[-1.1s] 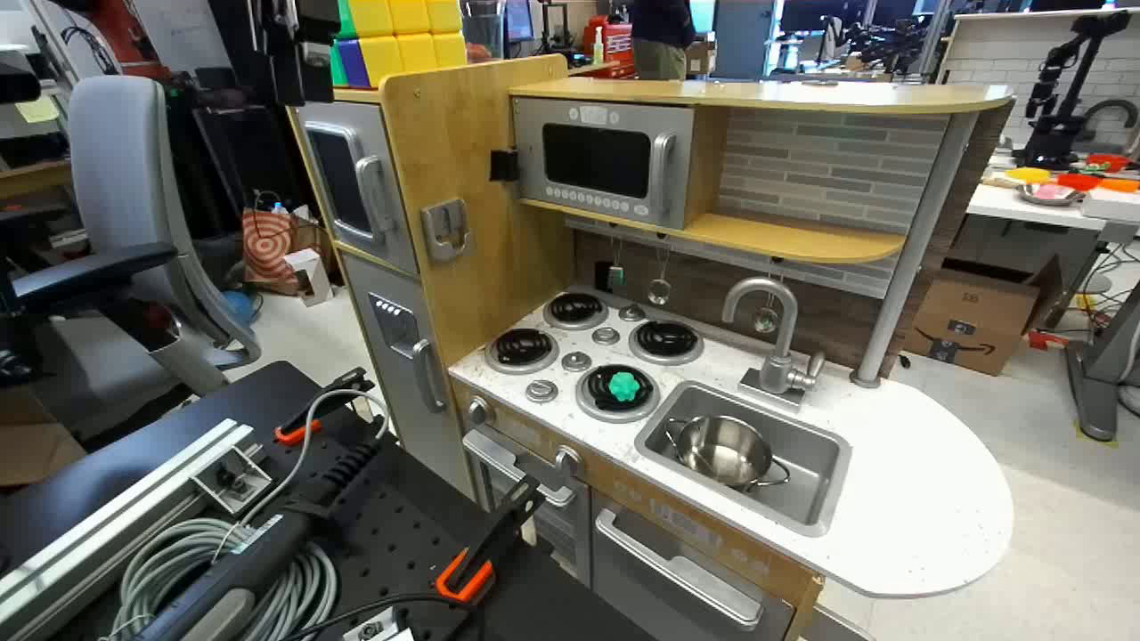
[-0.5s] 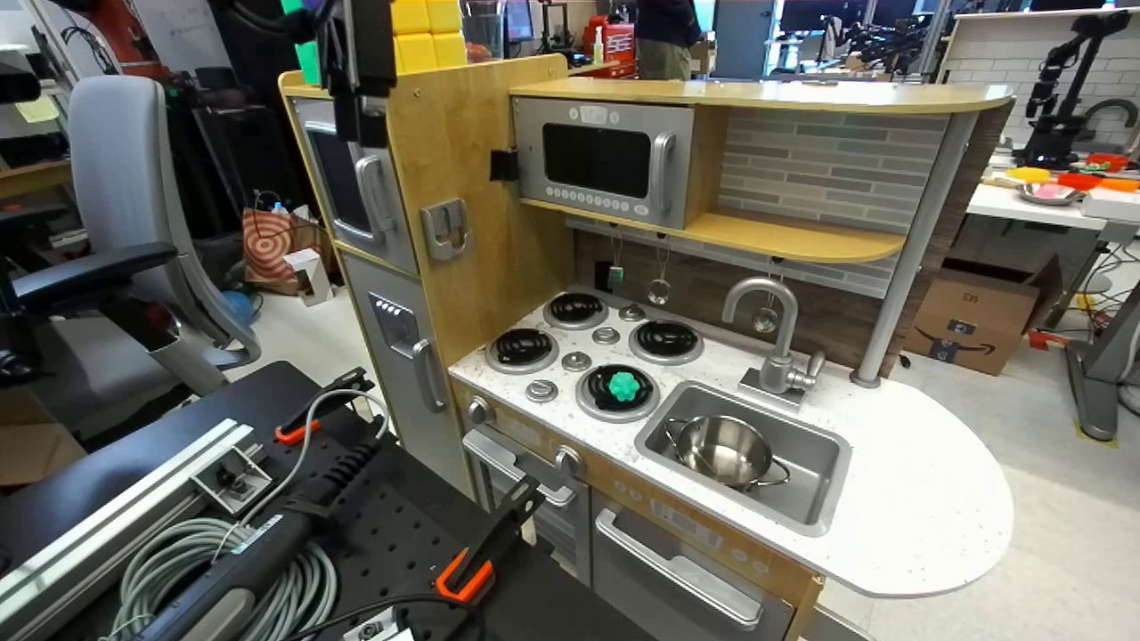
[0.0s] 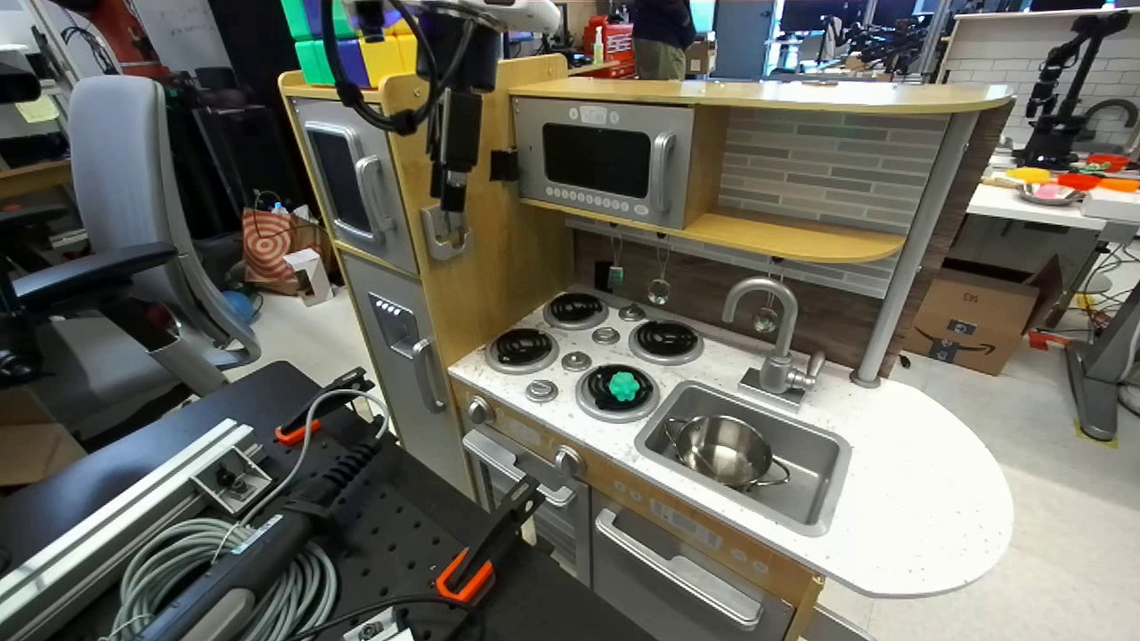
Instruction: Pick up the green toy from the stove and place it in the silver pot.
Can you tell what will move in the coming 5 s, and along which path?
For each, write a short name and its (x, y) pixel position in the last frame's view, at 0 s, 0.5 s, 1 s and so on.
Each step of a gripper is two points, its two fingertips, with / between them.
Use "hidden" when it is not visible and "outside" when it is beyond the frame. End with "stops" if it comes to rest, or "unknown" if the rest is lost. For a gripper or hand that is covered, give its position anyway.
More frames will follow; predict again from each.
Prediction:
gripper: (454, 210)/(442, 199) (469, 214)/(458, 203) (521, 255)/(496, 228) (597, 261)/(568, 229) (608, 261)/(570, 234) (650, 261)/(586, 246) (656, 259)/(586, 248) (669, 261)/(599, 264) (673, 303)/(612, 310) (668, 351)/(607, 357) (657, 356)/(597, 359)

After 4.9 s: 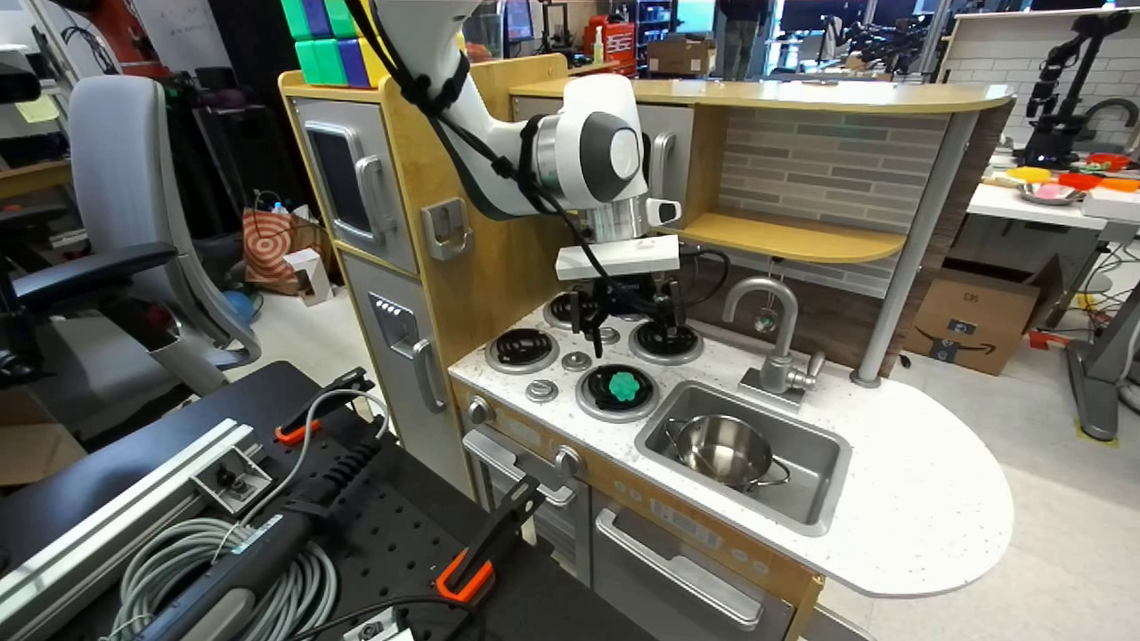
green toy grapes: (623, 386) (623, 386) (623, 386) (624, 386) (628, 386) (649, 388) (731, 404) (731, 416) (728, 430) (733, 422) (737, 449)
gripper: (665, 350)/(604, 355) (643, 381)/(584, 380) (645, 378)/(589, 376) (653, 383)/(599, 379) (646, 396)/(616, 392) (673, 390)/(651, 386) (777, 422)/(752, 415) (762, 429)/(738, 423) (754, 459)/(730, 454) (765, 434)/(741, 430) (771, 428)/(739, 424)

